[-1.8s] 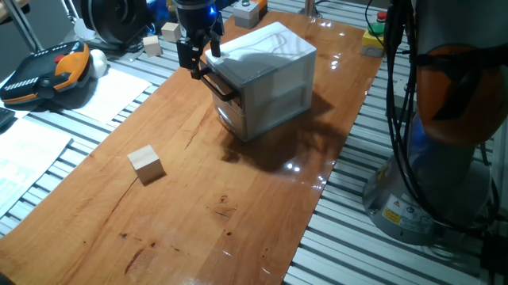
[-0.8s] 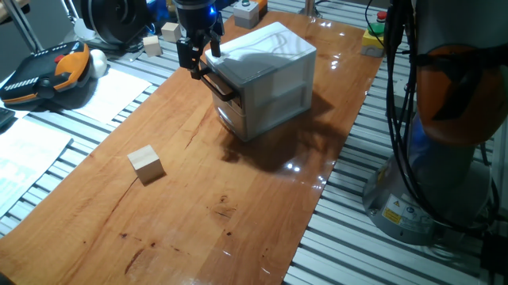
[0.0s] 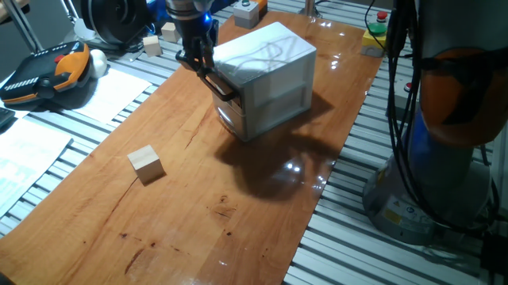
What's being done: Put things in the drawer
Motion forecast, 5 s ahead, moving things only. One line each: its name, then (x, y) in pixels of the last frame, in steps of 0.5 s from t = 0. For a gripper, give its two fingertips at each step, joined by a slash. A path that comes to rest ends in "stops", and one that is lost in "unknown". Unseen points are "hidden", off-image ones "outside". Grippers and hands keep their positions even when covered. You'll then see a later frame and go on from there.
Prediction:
gripper: (200, 74)/(209, 63) (202, 71)/(204, 69) (200, 71)/(200, 71) (199, 74)/(199, 74) (201, 77)/(202, 76) (200, 77)/(203, 75) (198, 78)/(208, 73) (200, 81)/(210, 76) (202, 85)/(212, 79) (204, 86)/(212, 82) (206, 86)/(209, 84)

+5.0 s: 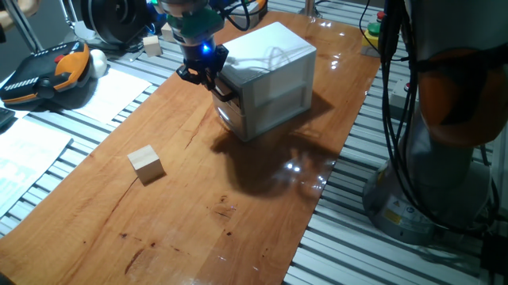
white drawer with black handle: (259, 69) (258, 70) (257, 70) (256, 71) (254, 73) (253, 73) (251, 74) (248, 76) (246, 77) (244, 79) (242, 80)
gripper: (206, 86)/(209, 84) (207, 86)/(209, 84) (206, 85)/(208, 84) (204, 87)/(206, 86) (202, 89)/(205, 88) (200, 90)/(202, 89) (198, 92)/(200, 90) (196, 93)/(198, 91) (194, 94)/(196, 93) (191, 96)/(193, 95) (187, 99)/(189, 98)

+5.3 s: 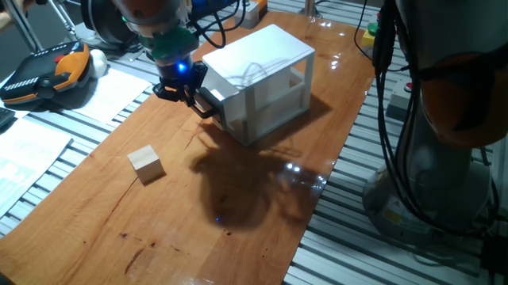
white drawer with black handle: (240, 82) (239, 83) (237, 84) (235, 85) (233, 87) (232, 89) (230, 91) (229, 91) (228, 92) stops
gripper: (186, 101)/(189, 100) (185, 101)/(187, 100) (183, 103)/(185, 101) (181, 105)/(183, 103) (179, 106)/(181, 105) (177, 108)/(179, 107) (175, 111)/(177, 110) (174, 111)/(176, 110) (172, 113)/(174, 111) (170, 114)/(172, 113) (168, 116)/(171, 114)

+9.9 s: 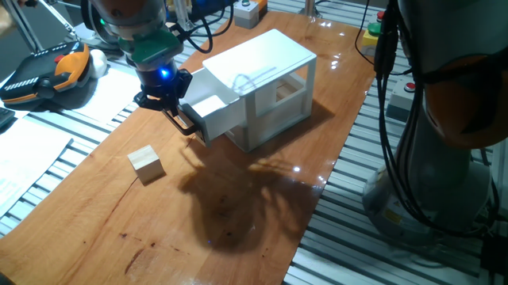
gripper: (172, 110)/(172, 110) (172, 111)/(172, 111) (172, 110)/(172, 110) (172, 110)/(172, 110) (172, 110)/(172, 110) (172, 110)/(172, 110) (169, 112)/(169, 112) (156, 119)/(156, 119) (149, 129)/(149, 129) (148, 138)/(148, 138) (148, 138)/(148, 138)

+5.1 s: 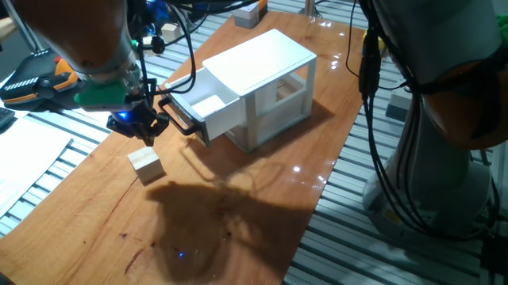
gripper: (148, 139)/(148, 139) (145, 138)/(145, 138) (145, 140)/(145, 140) (142, 144)/(142, 144) (143, 141)/(143, 141) (143, 142)/(143, 142) (142, 140)/(142, 140) (142, 138)/(142, 138) (135, 137)/(135, 137) (134, 140)/(134, 140) (138, 140)/(138, 140)

